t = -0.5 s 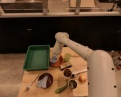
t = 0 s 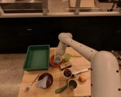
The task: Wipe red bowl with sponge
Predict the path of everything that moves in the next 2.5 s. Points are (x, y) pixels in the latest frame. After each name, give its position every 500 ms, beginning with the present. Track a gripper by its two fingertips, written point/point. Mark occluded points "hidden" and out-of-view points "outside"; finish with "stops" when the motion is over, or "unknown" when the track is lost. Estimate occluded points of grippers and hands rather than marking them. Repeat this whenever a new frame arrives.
blue-gray cloth sponge: (58, 59) (58, 59) (55, 58) (54, 59) (55, 60) (57, 61)
robot's right gripper: (57, 60)/(56, 59) (57, 59)/(57, 58) (56, 58)/(55, 58) (53, 58)/(52, 58) (55, 61)/(54, 60) (57, 61)/(57, 61)

